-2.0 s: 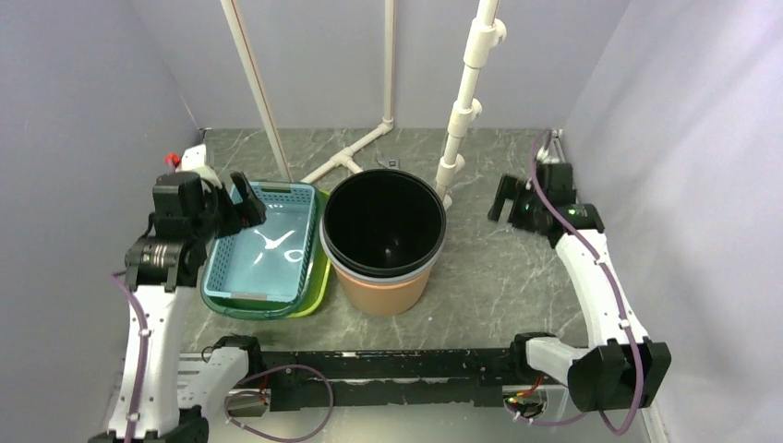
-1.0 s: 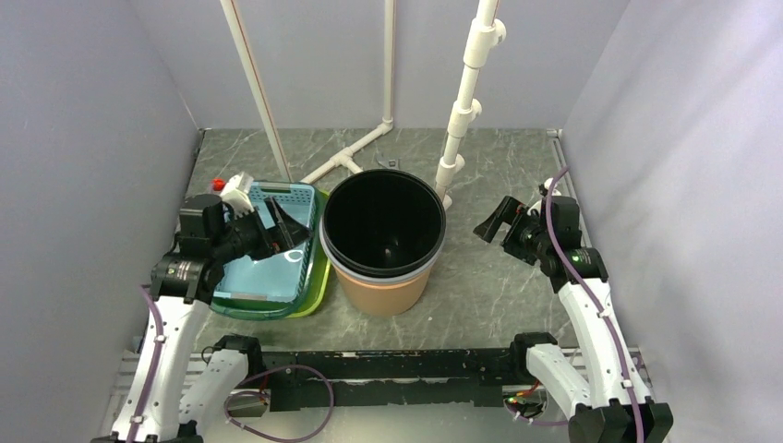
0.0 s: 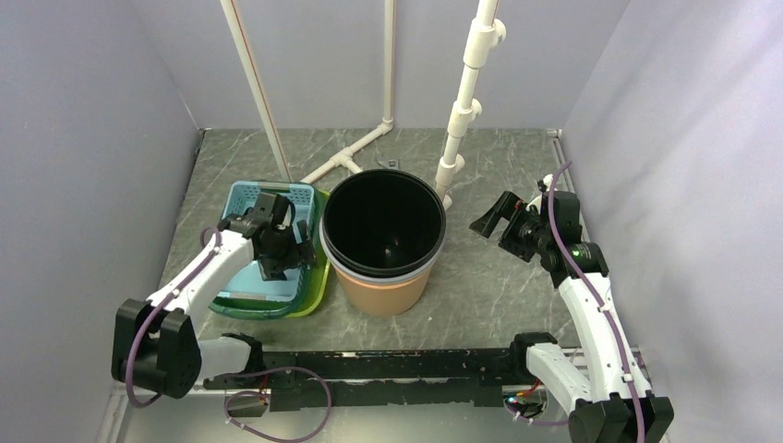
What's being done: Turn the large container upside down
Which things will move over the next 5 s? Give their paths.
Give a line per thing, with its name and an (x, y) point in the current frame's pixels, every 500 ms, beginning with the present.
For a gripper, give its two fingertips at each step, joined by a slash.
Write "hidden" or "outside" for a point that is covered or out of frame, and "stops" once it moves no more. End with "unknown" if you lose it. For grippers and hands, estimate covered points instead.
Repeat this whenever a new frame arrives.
large black bucket: (383, 239) (383, 239) (383, 239) (383, 239) (383, 239) (369, 235) (346, 214) (352, 198) stops
grey bucket: (383, 246) (383, 246) (383, 246) (383, 246) (383, 246) (369, 242) (347, 223) (353, 207) stops
orange bucket: (383, 257) (383, 257) (383, 257) (383, 257) (383, 257) (369, 253) (350, 234) (356, 219) stops
light blue basket: (262, 242) (229, 236) (215, 236) (215, 236) (221, 236) stops
dark teal tray: (262, 253) (234, 247) (220, 247) stops
lime green tray: (276, 253) (246, 248) (235, 247) stops
robot's left gripper: (285, 278)/(315, 266) (250, 283)/(282, 267) (241, 255)/(274, 239) (267, 218)/(295, 203) (302, 210)/(327, 201) (302, 213)/(326, 204) (295, 189)/(319, 180) (293, 148)/(314, 140) (271, 159)/(304, 150) (279, 185)/(309, 175) (274, 185)/(305, 175)
robot's right gripper: (473, 225)/(500, 242) (473, 225)/(500, 242) (474, 222)/(501, 239) (473, 207)/(496, 220) (428, 221)/(449, 221) (415, 221)/(430, 221) (380, 177)/(396, 175) (372, 139)/(386, 137) (362, 143)/(389, 134) (359, 219)/(378, 199) (364, 246)/(380, 229)

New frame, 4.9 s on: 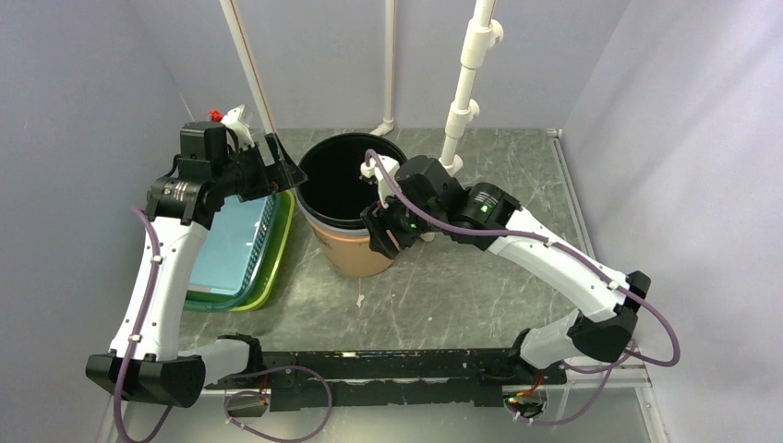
large black bucket: (356, 198) (343, 185) (340, 185) (328, 181) (322, 192) (320, 197) (319, 198) (326, 175) (344, 174) stops
grey bucket: (357, 206) (344, 194) (341, 194) (330, 188) (324, 201) (323, 205) (323, 207) (329, 182) (345, 182) stops
orange bucket: (358, 217) (346, 208) (344, 207) (334, 199) (328, 214) (327, 219) (328, 220) (335, 195) (346, 193) stops
robot's left gripper: (275, 186)/(306, 176) (264, 188)/(297, 176) (277, 184)/(299, 175) (273, 183)/(274, 183) (271, 183)/(273, 182) (256, 201)/(257, 200) (263, 205)/(264, 205) (273, 171)/(275, 171) (265, 160)/(290, 151) (268, 153)/(290, 145) (279, 157)/(292, 152)
robot's right gripper: (371, 247)/(388, 228) (340, 238)/(355, 221) (345, 243)/(361, 224) (333, 248)/(351, 230) (339, 225)/(362, 202) (354, 207)/(380, 184) (356, 211)/(383, 188) (370, 198)/(402, 178) (359, 183)/(393, 167) (365, 147)/(396, 140) (380, 152)/(392, 150)

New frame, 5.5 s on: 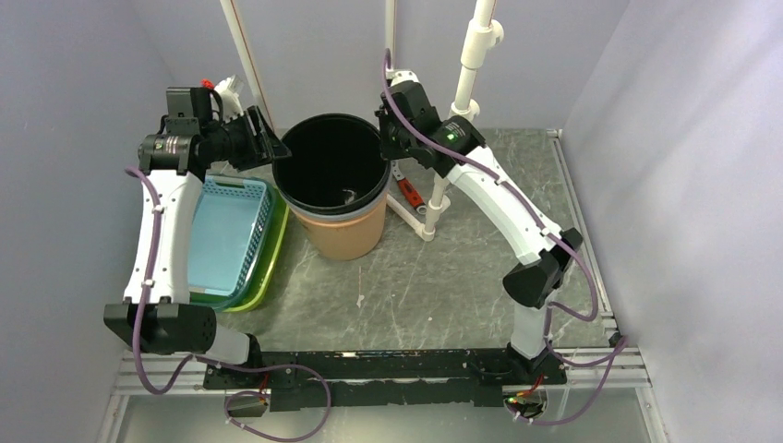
large black bucket: (335, 180) (333, 180) (331, 182) (332, 182) (335, 176) (340, 165) (347, 163) (368, 187) (411, 269) (422, 278) (421, 278)
robot's left gripper: (274, 159)/(291, 152) (275, 157)/(283, 154) (273, 163)/(274, 163) (270, 160)/(279, 157) (218, 184)/(251, 167) (238, 206)/(266, 183) (251, 207)/(277, 185) (251, 209)/(278, 187) (249, 204)/(278, 185) (286, 226)/(310, 217) (320, 261)/(343, 258)
robot's right gripper: (383, 147)/(385, 146) (384, 139)/(386, 138) (369, 142)/(380, 141) (378, 146)/(379, 146) (387, 143)/(389, 142) (400, 129)/(402, 129) (416, 131)/(418, 131) (458, 148)/(459, 147) (479, 222)/(480, 221) (473, 255)/(474, 255) (470, 249)/(478, 250)

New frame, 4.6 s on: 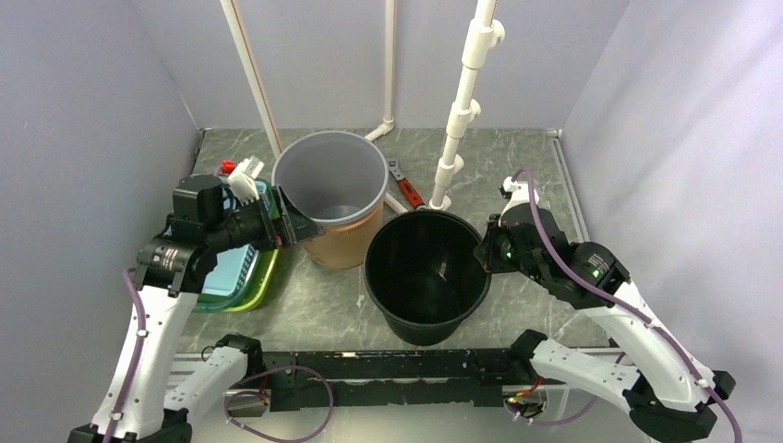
large black bucket: (426, 280) (421, 278) (421, 278) (420, 278) (419, 278) (415, 278) (405, 279) (403, 281) (401, 283) (394, 282) (392, 280)
robot's left gripper: (299, 235)/(323, 228) (327, 265)/(352, 265) (331, 267)/(359, 269) (326, 260)/(351, 265) (340, 264)/(364, 267) (335, 264)/(358, 264) (340, 259)/(362, 260) (350, 255)/(367, 253) (350, 257)/(355, 256) (339, 257)/(343, 257) (336, 254)/(358, 255)
robot's right gripper: (478, 251)/(480, 250) (461, 248)/(483, 249) (463, 237)/(499, 240) (468, 247)/(486, 251) (467, 255)/(482, 261) (464, 253)/(476, 260) (459, 259)/(464, 263) (460, 260)/(463, 263) (455, 259)/(458, 262) (441, 257)/(443, 261) (448, 250)/(451, 253)

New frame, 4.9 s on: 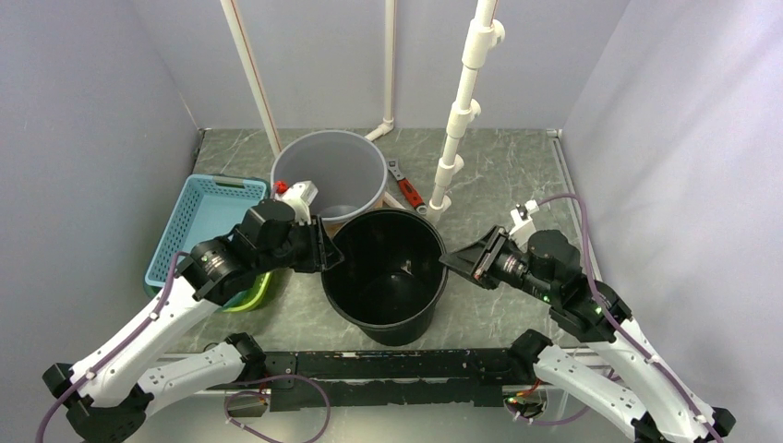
large black bucket: (388, 280) (422, 270) (465, 259) (495, 267) (505, 274) (512, 289) (506, 286) (494, 275) (466, 282) (460, 286) (459, 286)
robot's left gripper: (336, 256)/(345, 257) (338, 240)/(368, 243) (333, 242)/(364, 245) (333, 248)/(364, 251) (332, 248)/(363, 252) (328, 247)/(360, 250) (311, 244)/(344, 244) (299, 244)/(332, 239) (293, 243)/(327, 237) (283, 242)/(318, 234) (274, 236)/(312, 228)
robot's right gripper: (441, 257)/(444, 260) (474, 241)/(478, 244) (495, 223)/(501, 226) (498, 228)/(505, 229) (484, 241)/(492, 240) (470, 263)/(477, 262) (455, 268)/(461, 266) (424, 279)/(430, 276) (406, 303)/(407, 303) (410, 309)/(410, 309) (394, 321)/(394, 321)

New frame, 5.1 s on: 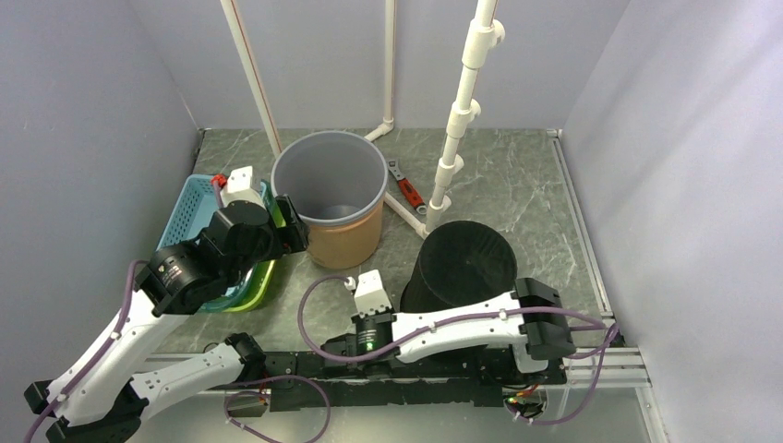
large black bucket: (459, 286) (459, 286) (459, 286) (474, 278) (514, 255) (524, 251) (531, 249) (539, 239) (540, 216) stops
robot's left gripper: (269, 235)/(307, 226) (247, 253)/(287, 240) (247, 255)/(286, 243) (250, 255)/(290, 244) (253, 258)/(292, 247) (254, 258)/(293, 247) (253, 258)/(292, 246) (262, 253)/(301, 242) stops
robot's right gripper: (389, 324)/(390, 324) (368, 350)/(396, 338) (359, 379)/(392, 360) (396, 341)/(434, 336) (441, 290)/(475, 306) (445, 292)/(485, 303) (458, 293)/(496, 311) (481, 258)/(519, 276) (470, 230)/(508, 237) (498, 223)/(537, 236) (517, 225)/(555, 243)

